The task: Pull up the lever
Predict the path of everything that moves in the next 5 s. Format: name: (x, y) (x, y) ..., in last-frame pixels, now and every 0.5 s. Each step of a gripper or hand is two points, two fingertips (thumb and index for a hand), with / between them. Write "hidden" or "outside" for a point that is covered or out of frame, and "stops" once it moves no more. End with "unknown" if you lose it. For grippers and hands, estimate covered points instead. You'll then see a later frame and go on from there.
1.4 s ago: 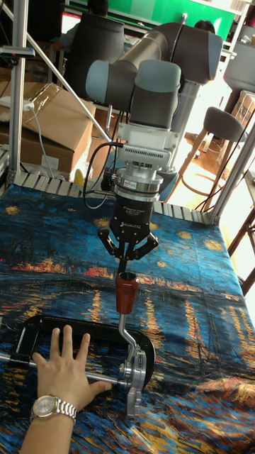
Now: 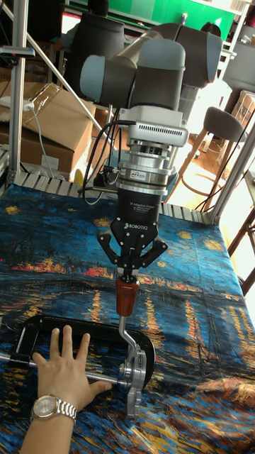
metal lever with red-brown knob: (127, 314) (127, 320) (127, 325) (127, 331) (127, 337) (126, 343) (125, 350) (124, 358) (124, 366) (123, 373) (123, 377)
black two-finger gripper: (125, 289)/(129, 289) (124, 297)/(128, 297) (124, 305)/(128, 305) (122, 314)/(127, 314) (119, 324)/(123, 324) (119, 330)/(123, 331) (120, 338)/(124, 338) (120, 345)/(124, 345) (119, 352)/(124, 352) (118, 358)/(123, 358) (115, 361)/(119, 361)

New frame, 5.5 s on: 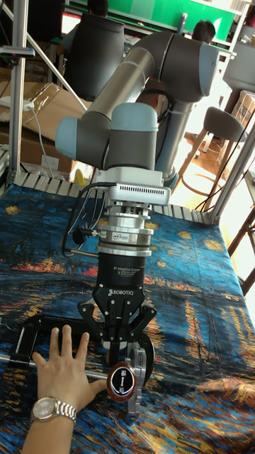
black two-finger gripper: (111, 364)/(116, 364) (116, 363)/(120, 363) (116, 328)/(120, 328) (115, 294)/(119, 295) (110, 268)/(114, 269) (108, 253)/(112, 254) (109, 253)/(112, 253) (109, 251)/(113, 252) (110, 247)/(114, 248) (113, 242)/(116, 243) (115, 237)/(119, 238)
human hand with wristwatch: (111, 384)/(86, 333) (110, 384)/(85, 334) (107, 401)/(80, 362) (104, 416)/(75, 383) outside outside outside outside outside outside outside

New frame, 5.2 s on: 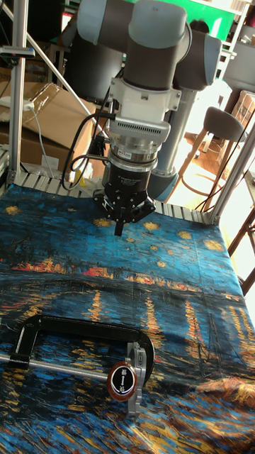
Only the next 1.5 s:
black two-finger gripper: (116, 235)/(120, 236) (110, 236)/(114, 237) (104, 238)/(108, 239) (100, 239)/(104, 239)

